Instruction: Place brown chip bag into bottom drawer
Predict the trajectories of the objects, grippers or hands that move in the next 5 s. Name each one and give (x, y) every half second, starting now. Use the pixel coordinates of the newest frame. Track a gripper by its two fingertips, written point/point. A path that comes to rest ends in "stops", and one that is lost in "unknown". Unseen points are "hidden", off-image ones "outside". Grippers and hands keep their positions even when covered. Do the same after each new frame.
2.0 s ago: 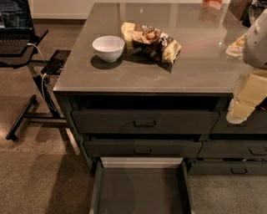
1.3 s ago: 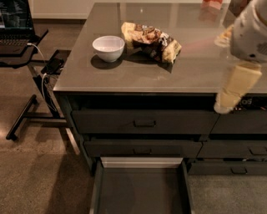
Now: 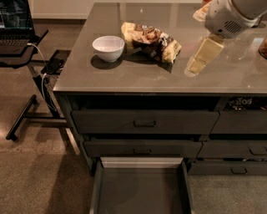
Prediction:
robot gripper: (189, 73)/(194, 16) (186, 70)/(194, 15) (181, 65)/(193, 13) (175, 60)/(189, 12) (168, 56)/(183, 13) (161, 52)/(176, 15) (154, 51)/(171, 17) (151, 52)/(166, 23) (148, 53)/(161, 28) (150, 47)/(154, 35) (152, 44)/(154, 38)

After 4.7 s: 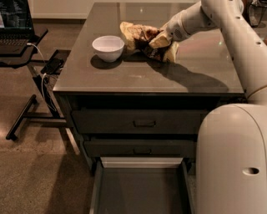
brown chip bag: (149, 42) (148, 41) (151, 39) (157, 35) (165, 30) (178, 27) (193, 33) (204, 40) (203, 61) (199, 91) (194, 119)
robot gripper: (151, 45)/(154, 38) (152, 44)/(154, 39) (155, 41)/(157, 36) (161, 36)/(163, 32) (169, 30)/(171, 26) (182, 27)/(184, 23) (198, 33)/(200, 28) (209, 40)/(211, 34) (207, 62)/(209, 56) (204, 93)/(206, 87) (199, 120)/(201, 115)

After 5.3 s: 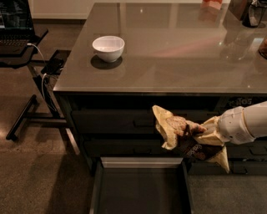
brown chip bag: (190, 138) (183, 145) (173, 156) (166, 164) (165, 164) (165, 165) (163, 168) (163, 173) (160, 178) (156, 183) (153, 189)
robot gripper: (196, 138)/(198, 133) (189, 146)/(190, 140) (178, 158)/(180, 153) (170, 167)/(172, 163) (170, 168)/(171, 163) (170, 168)/(171, 164) (168, 171)/(169, 167) (167, 177)/(168, 172) (164, 181)/(165, 177) (161, 186)/(162, 182) (157, 192)/(158, 188)

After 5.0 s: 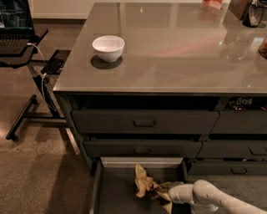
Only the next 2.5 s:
robot gripper: (157, 192)/(158, 188) (156, 192)/(157, 188) (156, 191)/(157, 187) (155, 190)/(157, 186) (155, 191)/(157, 185) (152, 201)/(165, 178)

